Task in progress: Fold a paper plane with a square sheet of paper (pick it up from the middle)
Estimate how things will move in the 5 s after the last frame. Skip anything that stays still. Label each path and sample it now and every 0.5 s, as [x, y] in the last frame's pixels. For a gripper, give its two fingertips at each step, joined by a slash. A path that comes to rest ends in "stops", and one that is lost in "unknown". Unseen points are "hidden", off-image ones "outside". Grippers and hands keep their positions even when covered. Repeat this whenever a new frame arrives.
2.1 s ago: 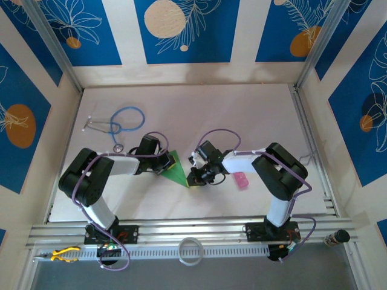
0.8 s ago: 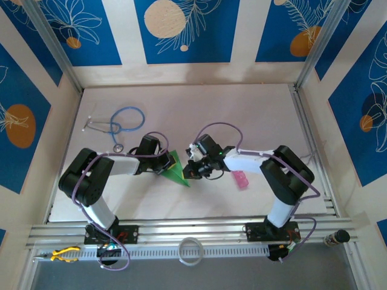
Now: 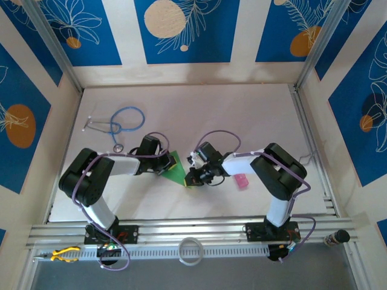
robot's left gripper: [175, 164]/[176, 164] [175, 164]/[176, 164] [175, 164]/[176, 164] [176, 164]/[176, 164] [176, 160]/[176, 160] [179, 169]/[179, 169] [177, 166]/[177, 166] [169, 160]/[170, 159] [161, 154]/[161, 153] [159, 145]/[159, 145] [173, 162]/[173, 162]
robot's right gripper: [187, 185]/[187, 185] [194, 191]/[194, 191] [183, 173]/[183, 173] [183, 176]/[183, 176] stops

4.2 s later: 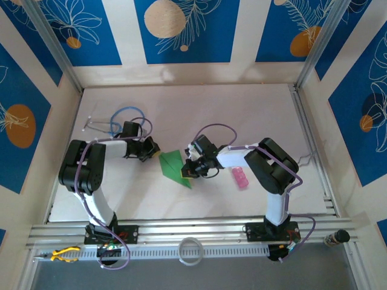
robot's left gripper: [159, 151]/[159, 151] [167, 149]/[167, 149] [173, 162]/[173, 162] stops
robot's right gripper: [184, 177]/[184, 177] [184, 177]/[184, 177] [184, 176]/[184, 176] [176, 173]/[177, 173] [184, 180]/[185, 180] [190, 185]/[191, 185] [188, 184]/[189, 184] [194, 189]/[195, 189] [194, 182]/[199, 183] [193, 185]/[198, 186] [191, 183]/[196, 185]

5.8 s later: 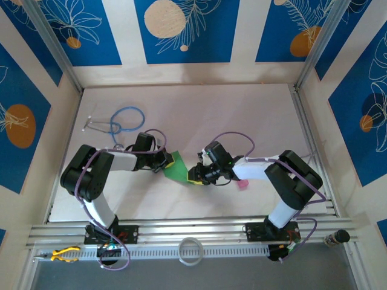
green folded paper: [175, 169] [175, 169] [175, 169] [175, 169] [176, 168] [182, 162] [192, 153] [202, 144] [203, 142] [201, 142] [199, 144]
robot's left gripper: [173, 162]/[173, 162] [173, 162]/[173, 162] [173, 162]/[173, 162] [173, 162]/[173, 161] [170, 160]/[173, 157] [163, 152]/[169, 148] [151, 144]/[162, 139] [141, 144]/[160, 141] [136, 148]/[155, 145] [134, 149]/[152, 144] [122, 150]/[142, 142]
robot's right gripper: [189, 178]/[193, 180] [188, 179]/[192, 180] [188, 179]/[192, 180] [189, 179]/[192, 180] [190, 179]/[191, 180] [196, 174]/[197, 175] [206, 167]/[206, 167] [214, 161]/[215, 161] [217, 155]/[218, 155] [218, 154]/[218, 154] [213, 158]/[214, 158]

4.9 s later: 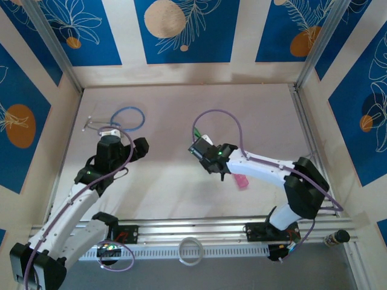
green folded paper: [200, 142] [195, 151] [192, 157] [190, 159] [191, 159] [191, 162] [191, 166] [191, 168] [190, 171] stops
robot's left gripper: [123, 149]/[143, 142] [121, 152]/[140, 144] [121, 153]/[140, 144] [128, 154]/[146, 146] [133, 154]/[150, 146] [139, 154]/[154, 147] [141, 153]/[155, 148] [147, 156]/[159, 150] [158, 158]/[165, 153] [173, 159]/[180, 155] [181, 163]/[186, 160]
robot's right gripper: [216, 156]/[216, 156] [203, 166]/[205, 164] [187, 179]/[191, 175] [196, 160]/[197, 160] [191, 167]/[192, 167] [191, 171]/[192, 171] [191, 167]/[193, 167] [192, 170]/[194, 170] [188, 172]/[190, 173] [199, 162]/[201, 163] [202, 164]/[205, 164]

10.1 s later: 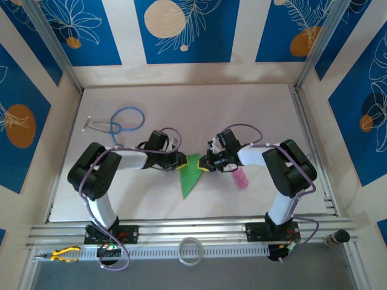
robot's left gripper: [185, 165]/[188, 163] [184, 164]/[187, 163] [187, 167]/[188, 166] [187, 168]/[188, 167] [187, 168]/[188, 167] [187, 168]/[188, 167] [186, 168]/[189, 166] [178, 164]/[183, 162] [174, 159]/[180, 159] [186, 170]/[195, 175] [190, 176]/[198, 183]
robot's right gripper: [199, 167]/[199, 167] [203, 167]/[203, 167] [203, 169]/[203, 169] [200, 168]/[203, 169] [199, 162]/[202, 164] [199, 163]/[201, 164] [201, 163]/[201, 163] [201, 162]/[201, 162] [203, 160]/[203, 160] stops

